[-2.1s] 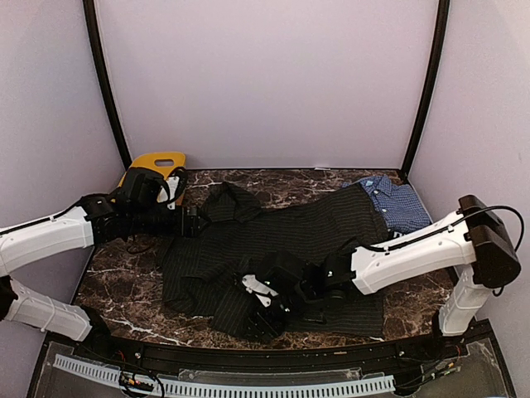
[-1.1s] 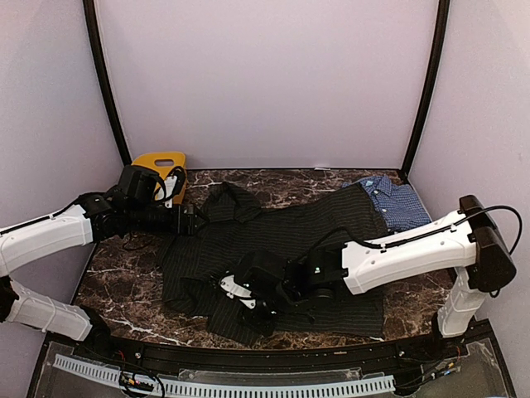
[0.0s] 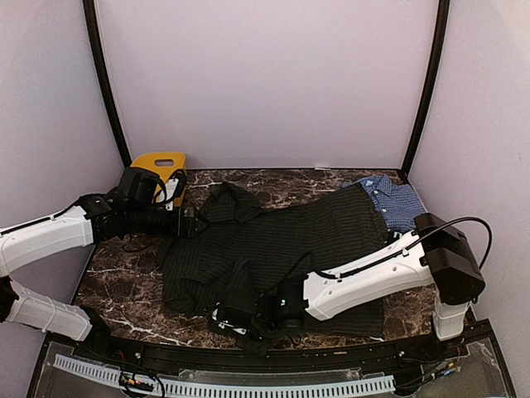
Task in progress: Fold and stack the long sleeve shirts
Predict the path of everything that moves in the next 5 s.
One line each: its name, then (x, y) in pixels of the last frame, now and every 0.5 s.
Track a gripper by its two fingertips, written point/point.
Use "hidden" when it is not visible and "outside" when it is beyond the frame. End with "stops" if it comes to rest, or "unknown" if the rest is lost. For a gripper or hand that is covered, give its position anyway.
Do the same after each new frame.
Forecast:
left gripper: (209, 224)/(207, 221) (209, 219)/(208, 216) (207, 217)/(206, 215) (209, 218)/(208, 216) (218, 217)/(216, 211) (225, 214)/(222, 207) (222, 204)/(221, 201) (213, 189)/(212, 187) (216, 192)/(216, 190) (222, 209)/(224, 206) (228, 223)/(230, 221)
right gripper: (248, 349)/(260, 355) (257, 279)/(261, 283) (253, 221)/(254, 224) (235, 198)/(236, 201) (231, 199)/(232, 202) (229, 199)/(230, 202) (229, 200)/(230, 203) (230, 207)/(232, 211) (234, 215)/(237, 220) (245, 219)/(248, 226) (259, 220)/(263, 228)

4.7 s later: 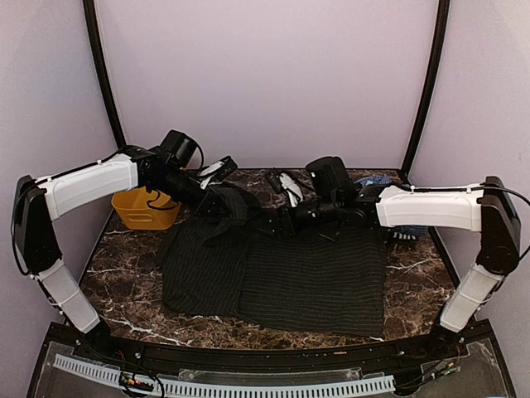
left gripper: (226, 215)/(229, 212) (229, 231)/(232, 229) (232, 238)/(235, 236) (232, 240)/(234, 233) (231, 233)/(231, 226) (233, 222)/(233, 218) (233, 222)/(233, 219) (228, 197)/(229, 194) (220, 172)/(222, 169) (219, 192)/(221, 189) (220, 227)/(222, 224)
right gripper: (252, 221)/(256, 230) (265, 218)/(269, 227) (247, 226)/(251, 233) (242, 228)/(245, 233) (242, 220)/(243, 224) (239, 213)/(240, 217) (239, 213)/(240, 216) (250, 212)/(251, 216) (263, 214)/(266, 219) (274, 220)/(277, 228) (277, 223)/(280, 231)

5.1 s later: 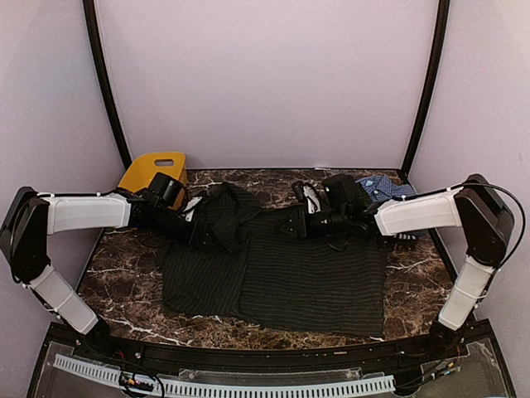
black pinstriped shirt: (277, 260) (277, 260) (277, 260) (277, 260) (277, 260) (275, 254) (273, 243) (272, 242) (272, 240) (270, 234) (268, 231)
left gripper: (217, 244)/(219, 240) (225, 236)/(226, 233) (230, 240)/(231, 236) (231, 240)/(232, 237) (227, 196)/(227, 192) (207, 160)/(207, 157) (194, 139)/(194, 136) (192, 135)/(192, 132) (182, 129)/(182, 126) (175, 128)/(175, 125) (170, 127)/(170, 124)
right gripper: (275, 225)/(278, 231) (274, 227)/(277, 233) (277, 229)/(280, 235) (278, 236)/(282, 242) (297, 250)/(304, 258) (306, 305)/(320, 316) (305, 314)/(323, 325) (316, 317)/(333, 327) (334, 319)/(344, 325) (346, 298)/(352, 304) (341, 270)/(347, 275)

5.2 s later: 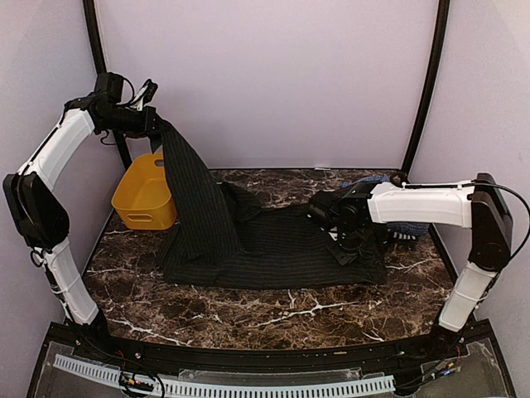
black pinstriped shirt: (267, 230) (269, 232) (271, 235) (274, 236) (277, 243) (278, 247) stops
left gripper: (168, 127)/(168, 124) (176, 133)/(176, 129) (185, 138)/(185, 134) (221, 158)/(222, 155) (252, 238)/(254, 235) (272, 290)/(276, 287) (284, 320)/(289, 316) (286, 332)/(291, 328) (279, 331)/(284, 327) (287, 323)/(291, 319) (286, 308)/(289, 304)
right gripper: (339, 260)/(344, 265) (336, 261)/(345, 269) (333, 264)/(345, 276) (330, 260)/(342, 271) (340, 249)/(350, 258) (341, 247)/(351, 256) (335, 254)/(345, 263) (330, 261)/(340, 270) (325, 267)/(335, 276) (327, 272)/(337, 280) (327, 273)/(337, 281)

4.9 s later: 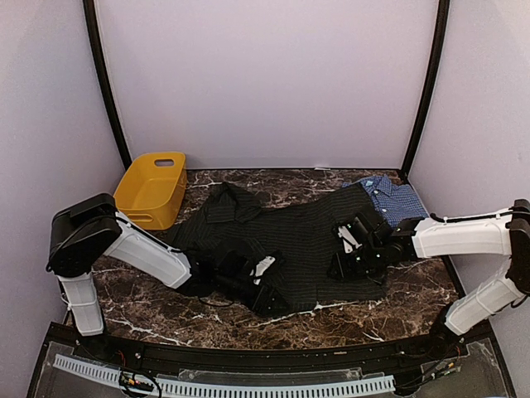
left gripper: (286, 312)/(289, 308) (287, 276)/(290, 273) (276, 180)/(276, 177) (304, 247)/(305, 244) (312, 291)/(316, 287) (312, 302)/(317, 296) (311, 306)/(317, 300) (311, 308)/(317, 301) stops
right gripper: (327, 273)/(337, 281) (330, 270)/(340, 279) (340, 259)/(349, 267) (346, 256)/(354, 265) (343, 260)/(350, 270) (329, 267)/(338, 279) (330, 267)/(339, 279) (331, 271)/(341, 282) (329, 277)/(339, 289) (330, 280)/(337, 289) (333, 282)/(336, 287)

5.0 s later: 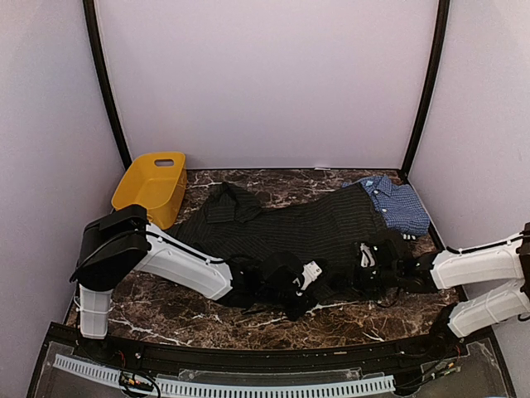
black pinstriped shirt: (278, 247) (278, 247) (278, 247) (278, 247) (278, 247) (278, 247) (278, 247) (278, 248) (277, 256) (275, 273) (270, 283)
left gripper: (313, 310)/(319, 303) (306, 294)/(314, 283) (275, 276)/(287, 260) (241, 273)/(254, 253) (228, 279)/(241, 258) (226, 278)/(239, 258) (226, 279)/(236, 259) (223, 281)/(232, 262) (218, 291)/(227, 272) (216, 314)/(225, 294) (205, 326)/(215, 304)
right gripper: (333, 282)/(336, 287) (342, 262)/(345, 267) (349, 262)/(352, 266) (352, 267)/(355, 271) (354, 268)/(357, 272) (357, 253)/(363, 261) (351, 261)/(357, 269) (342, 279)/(349, 285) (345, 288)/(351, 293) (351, 297)/(358, 304) (355, 294)/(364, 302)

